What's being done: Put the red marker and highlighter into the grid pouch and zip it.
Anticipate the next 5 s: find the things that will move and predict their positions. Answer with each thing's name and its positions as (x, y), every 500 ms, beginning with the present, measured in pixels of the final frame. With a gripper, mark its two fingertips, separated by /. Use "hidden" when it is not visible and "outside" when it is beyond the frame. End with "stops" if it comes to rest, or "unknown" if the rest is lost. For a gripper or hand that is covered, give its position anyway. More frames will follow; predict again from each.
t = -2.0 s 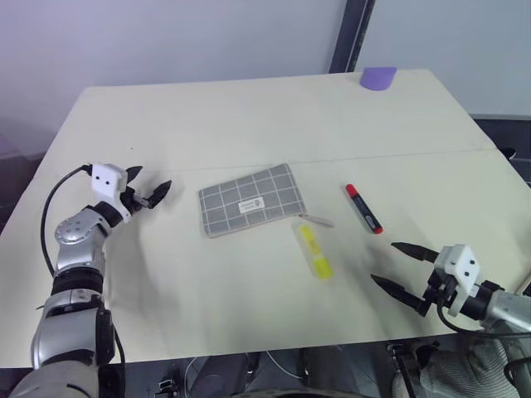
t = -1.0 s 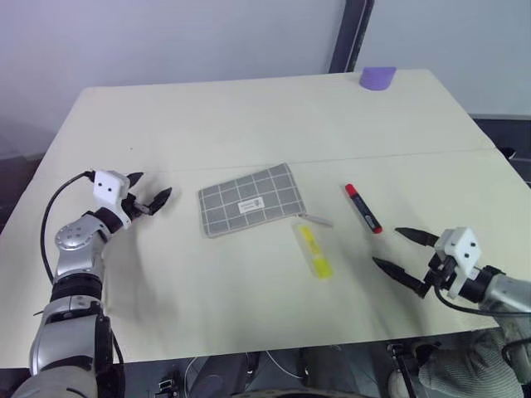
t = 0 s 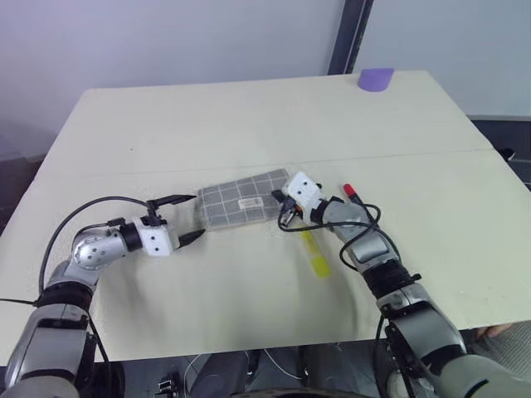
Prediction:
grey grid pouch: (248, 200) (245, 198) (248, 192) (251, 183) (251, 181) (261, 180) (263, 176) (264, 176) (269, 180) (270, 182) (275, 182)
yellow highlighter: (313, 250) (312, 250) (311, 250) (311, 250) (311, 250) (311, 250) (311, 250) (312, 250) (313, 250) (315, 227) (318, 210)
left gripper: (197, 196)/(206, 230) (224, 202)/(221, 217) (228, 202)/(224, 212) (228, 196)/(225, 206) (230, 193)/(227, 203) (240, 192)/(237, 201) (243, 188)/(241, 198) (244, 188)/(242, 198) (249, 190)/(246, 201) (248, 193)/(245, 204) (254, 193)/(250, 203)
right gripper: (273, 192)/(271, 195) (277, 194)/(275, 197) (290, 194)/(283, 201) (313, 193)/(293, 206) (290, 190)/(282, 197) (246, 201)/(243, 205) (260, 199)/(251, 214) (304, 206)/(284, 234) (318, 235)/(296, 259) (320, 226)/(309, 236) (325, 208)/(315, 220)

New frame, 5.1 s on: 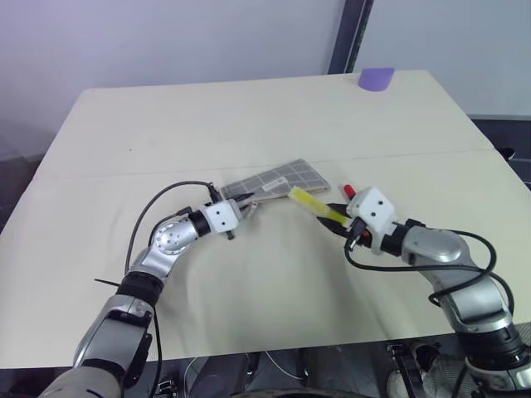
grey grid pouch: (275, 182) (278, 184) (281, 190) (279, 195) (273, 188) (275, 190) (277, 191) (279, 191) (277, 187) (276, 182) (286, 200)
red-capped black marker: (361, 208) (361, 208) (361, 208) (361, 208) (361, 208) (361, 208) (336, 212) (312, 213) (288, 206) (279, 198) (299, 206)
left gripper: (255, 193)/(251, 203) (256, 195)/(253, 205) (261, 199)/(256, 209) (261, 200)/(256, 210) (249, 196)/(244, 207) (251, 199)/(246, 209) (254, 199)/(249, 209) (257, 200)/(252, 210) (259, 207)/(255, 215) (262, 206)/(258, 216) (265, 206)/(260, 215)
right gripper: (326, 204)/(316, 217) (331, 203)/(323, 216) (310, 198)/(304, 211) (292, 199)/(285, 216) (329, 196)/(308, 225) (368, 210)/(348, 214) (349, 213)/(338, 220) (328, 214)/(324, 223) (300, 203)/(297, 211) (292, 191)/(290, 201) (304, 202)/(300, 209)

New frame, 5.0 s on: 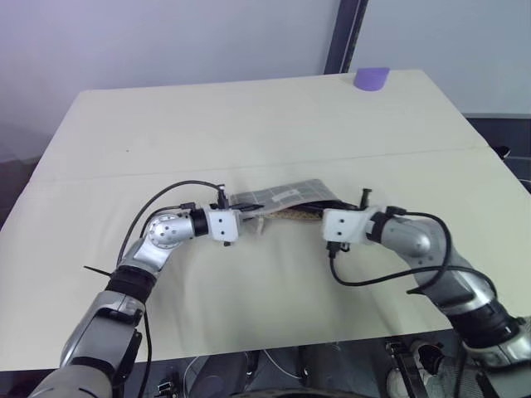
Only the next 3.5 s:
grey grid pouch: (286, 200) (289, 202) (296, 197) (305, 192) (303, 194) (300, 195) (292, 197) (288, 198)
left gripper: (265, 206)/(260, 215) (266, 203)/(261, 213) (273, 202)/(268, 212) (282, 198)/(277, 208) (280, 199)/(275, 208) (272, 196)/(268, 209) (240, 178)/(241, 209) (200, 166)/(221, 198)
right gripper: (304, 202)/(300, 209) (309, 190)/(292, 219) (308, 200)/(287, 229) (295, 210)/(272, 227) (308, 212)/(296, 222) (327, 214)/(321, 218) (372, 216)/(353, 229) (410, 230)/(383, 252)

